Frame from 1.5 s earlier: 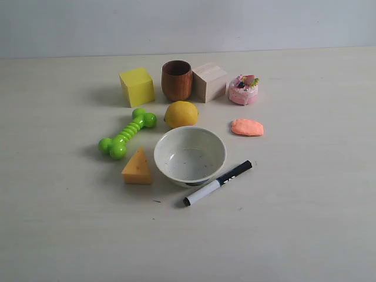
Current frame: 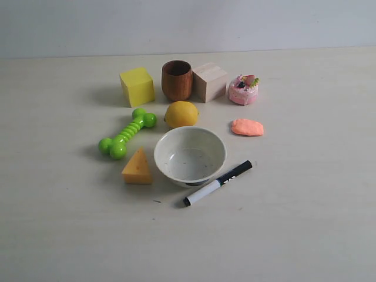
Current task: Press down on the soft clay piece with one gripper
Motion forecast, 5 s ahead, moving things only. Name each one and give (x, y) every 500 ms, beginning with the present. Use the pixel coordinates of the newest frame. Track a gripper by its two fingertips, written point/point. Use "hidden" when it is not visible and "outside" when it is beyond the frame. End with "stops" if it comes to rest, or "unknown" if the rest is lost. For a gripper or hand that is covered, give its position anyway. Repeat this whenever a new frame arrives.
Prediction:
robot's right gripper: outside outside outside outside (329, 17)/(329, 17) (271, 61)/(271, 61) (256, 102)/(257, 102) (253, 117)/(253, 117) (251, 117)/(251, 117) (249, 127)/(249, 127) (246, 131)/(246, 131)

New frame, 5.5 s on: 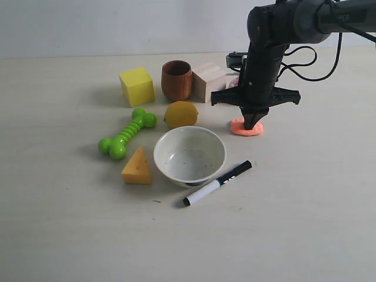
salmon pink clay piece: (247, 127) (246, 127) (246, 127) (243, 127) (238, 127) stops
robot's right gripper: (246, 135)/(246, 135) (245, 136)/(246, 136) (246, 136)/(246, 136) (244, 130)/(244, 130) (236, 125)/(236, 125) (233, 122)/(237, 122) (240, 47)/(241, 47) (299, 14)/(300, 14) outside outside outside

